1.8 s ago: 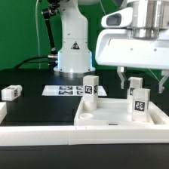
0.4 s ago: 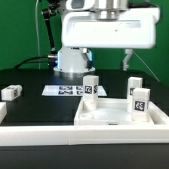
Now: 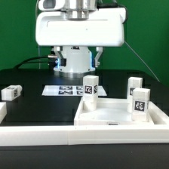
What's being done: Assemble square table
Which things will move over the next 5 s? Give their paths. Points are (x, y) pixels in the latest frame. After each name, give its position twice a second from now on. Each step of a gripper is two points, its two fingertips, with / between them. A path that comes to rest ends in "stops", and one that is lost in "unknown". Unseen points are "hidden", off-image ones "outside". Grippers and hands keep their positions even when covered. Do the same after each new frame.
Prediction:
gripper: (64, 65)/(91, 66) (55, 66)/(81, 66) (15, 69)/(39, 71) (1, 70)/(22, 72) outside/(16, 80) outside/(16, 81) outside/(17, 82) (0, 82)/(22, 82) (3, 81)/(24, 82) (0, 83)/(21, 83) outside/(17, 85)

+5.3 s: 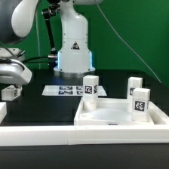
white table leg: (12, 93) (12, 93) (12, 93) (13, 92) (14, 89) (17, 78) (16, 79) (27, 82) (38, 83) (46, 82) (59, 80)
gripper: outside/(16, 87) outside/(17, 90) outside/(18, 94) (6, 95)/(15, 96) (6, 90)/(15, 91) (9, 75)/(19, 76) (5, 79)/(15, 80) (26, 76)/(37, 77) (26, 77)/(38, 79) (43, 71)/(56, 73) (49, 68)/(62, 69)

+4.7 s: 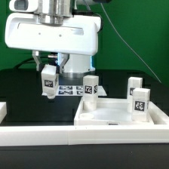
white table leg: (50, 81) (65, 79) (75, 81) (81, 83) (81, 83) (81, 84) (79, 85) (80, 87) (83, 89) (86, 91) (87, 93)
gripper: (43, 72)/(56, 73) (61, 67)/(76, 68) (65, 68)/(79, 69) (75, 71)/(90, 71) (75, 71)/(90, 72) (75, 68)/(90, 69) (74, 69)/(89, 69) (77, 72)/(92, 72) (74, 72)/(89, 72) (81, 74)/(96, 74) (81, 78)/(96, 79)

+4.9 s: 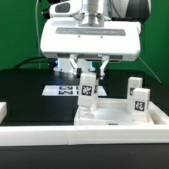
white table leg: (87, 93) (89, 95) (89, 98) (88, 101) stops
white table leg: (135, 95) (135, 95) (135, 95) (133, 95) (132, 94) stops
gripper: (81, 77)/(96, 78) (82, 79)/(97, 80) (84, 81)/(98, 82) (83, 87)/(97, 88) (83, 88)/(97, 89) (75, 88)/(106, 90) (74, 84)/(106, 86) (72, 84)/(104, 86) (72, 91)/(103, 90) (69, 92)/(100, 91) (77, 91)/(91, 91)

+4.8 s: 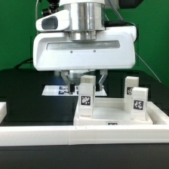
white table leg: (86, 102) (89, 102) (92, 102) (94, 102) (96, 102) stops
white square tabletop: (111, 113) (112, 112) (114, 111) stops
white table leg: (88, 93) (87, 93) (86, 93) (85, 93) (85, 93) stops
white table leg: (131, 94) (130, 93) (128, 92) (127, 92) stops
white table leg: (139, 104) (142, 103) (144, 101) (146, 101) stops
gripper: (72, 91)/(98, 91) (77, 91)/(91, 91) (81, 91)/(93, 92) (91, 91)/(98, 93) (94, 91)/(96, 94) (94, 91)/(103, 96) (89, 91)/(112, 95) (84, 93)/(113, 94) (83, 94)/(114, 94) (86, 94)/(109, 94) (90, 93)/(104, 94)

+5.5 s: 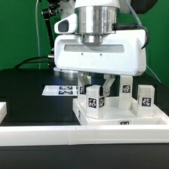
gripper: (90, 93)/(102, 95) (92, 93)/(100, 95) (94, 93)/(95, 96) (95, 93)/(95, 96) (86, 94)/(103, 97) (82, 95)/(107, 97) (83, 94)/(114, 96) (89, 94)/(108, 95) (91, 94)/(104, 95) (91, 94)/(101, 96) (92, 94)/(96, 96)

